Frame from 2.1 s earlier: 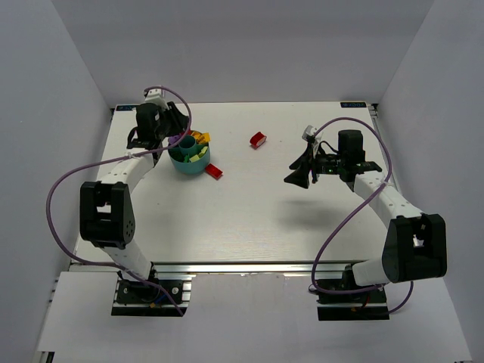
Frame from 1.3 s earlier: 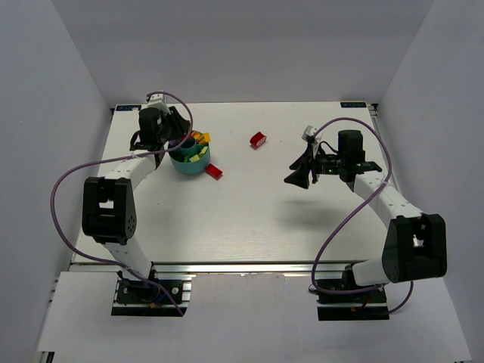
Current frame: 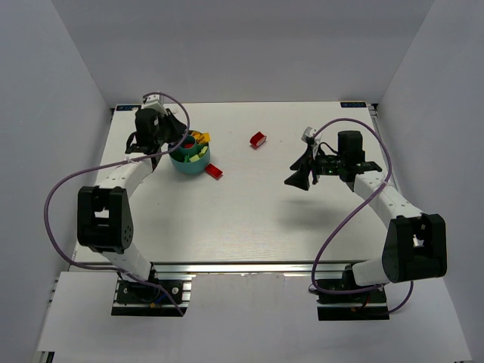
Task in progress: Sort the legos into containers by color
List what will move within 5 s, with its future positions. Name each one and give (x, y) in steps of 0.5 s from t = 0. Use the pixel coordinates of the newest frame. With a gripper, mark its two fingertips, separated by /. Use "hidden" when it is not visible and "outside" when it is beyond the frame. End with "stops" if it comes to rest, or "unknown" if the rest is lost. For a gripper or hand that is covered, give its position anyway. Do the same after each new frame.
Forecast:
rectangular red lego brick: (214, 172) (214, 172) hidden hidden hidden hidden hidden hidden hidden (182, 129) (186, 126)
robot's left gripper: (184, 126)/(185, 126) (209, 167)/(226, 158) (209, 184)/(227, 173) (208, 179)/(225, 170) (210, 176)/(225, 168) (213, 174)/(221, 169) (227, 180)/(236, 177) (196, 154)/(205, 149) (181, 149)/(189, 146) (179, 136)/(187, 133) (184, 137)/(191, 135)

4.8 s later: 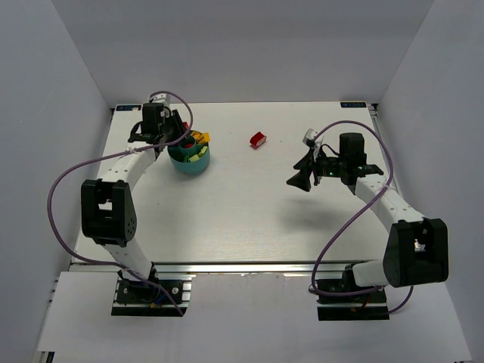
rectangular red lego brick: (185, 127) (188, 128) (193, 144) (192, 143) (187, 136) (185, 131) (186, 131) (187, 136) (188, 140) stops
robot's left gripper: (180, 135)/(188, 133) (185, 130)/(193, 130) (191, 151)/(197, 152) (191, 150)/(197, 152) (178, 153)/(195, 155) (147, 147)/(170, 138) (142, 156)/(165, 145) (138, 160)/(160, 147) (137, 160)/(159, 148) (137, 160)/(159, 147) (146, 158)/(156, 152)
robot's right gripper: (287, 181)/(293, 167) (252, 149)/(260, 142) (195, 133)/(207, 133) (185, 144)/(193, 144) (186, 146)/(190, 145) (183, 133)/(187, 130) (183, 129)/(187, 126) (183, 136)/(187, 132) (178, 143)/(193, 130) (178, 127)/(191, 110) (237, 133)/(248, 119)

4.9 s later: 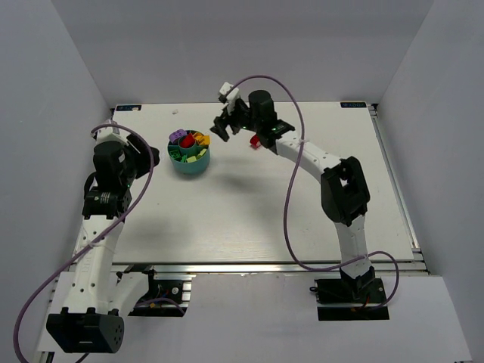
rounded red lego piece: (258, 140) (258, 140) (258, 140) (257, 140) (255, 142) (247, 150) (236, 159) (218, 166) (216, 168) (217, 177) (218, 188)
robot's left gripper: (142, 157)/(155, 149) (149, 162)/(163, 152) (154, 163)/(167, 152) (155, 164)/(168, 153) (157, 168)/(170, 157) (178, 165)/(189, 155) (187, 163)/(196, 154) (193, 172)/(203, 163) (203, 177)/(214, 169) (205, 177)/(216, 170) (208, 182)/(219, 178)
robot's right gripper: (211, 128)/(223, 111) (260, 127)/(277, 121) (249, 130)/(266, 136) (249, 133)/(265, 140) (253, 134)/(259, 137) (243, 142)/(248, 141) (233, 161)/(235, 154) (213, 172)/(214, 162) (211, 175)/(211, 165) (212, 182)/(211, 172) (217, 193)/(214, 183)

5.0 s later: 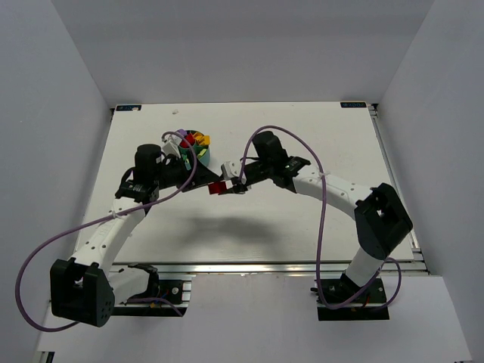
rounded red lego piece: (218, 188) (219, 191) (219, 193) (219, 194) (219, 195) (217, 194) hidden hidden (178, 128) (180, 130) (181, 134)
robot's left gripper: (208, 181)/(219, 177) (209, 189)/(220, 187) (212, 191)/(222, 189) (214, 194)/(222, 193) (215, 195)/(222, 193) (212, 195)/(219, 193) (185, 163)/(196, 161) (170, 140)/(180, 134) (175, 134)/(183, 128) (176, 139)/(184, 132) (177, 142)/(185, 135)
robot's right gripper: (217, 193)/(214, 183) (219, 194)/(214, 185) (219, 200)/(214, 191) (218, 199)/(213, 190) (220, 201)/(213, 190) (222, 203)/(212, 179) (254, 172)/(256, 147) (257, 162)/(258, 159) (260, 162)/(261, 158) stops

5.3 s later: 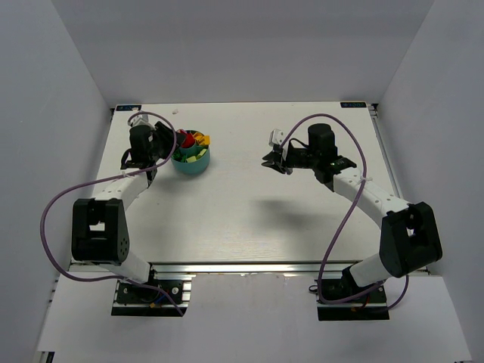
robot's left gripper: (177, 142)/(185, 136) (178, 142)/(185, 135) (178, 143)/(185, 136) (178, 144)/(185, 138) (178, 145)/(186, 137) (177, 145)/(187, 136) (175, 144)/(185, 133) (158, 144)/(174, 130) (141, 150)/(160, 137) (152, 154)/(171, 144) (152, 154)/(171, 145)
robot's right gripper: (261, 163)/(262, 159) (261, 163)/(262, 159) (262, 163)/(263, 159) (262, 165)/(263, 161) (263, 165)/(264, 161) (263, 165)/(264, 161) (263, 165)/(263, 161) (261, 174)/(266, 152) (273, 146)/(289, 131) (297, 141)/(318, 136) (305, 149)/(328, 144)

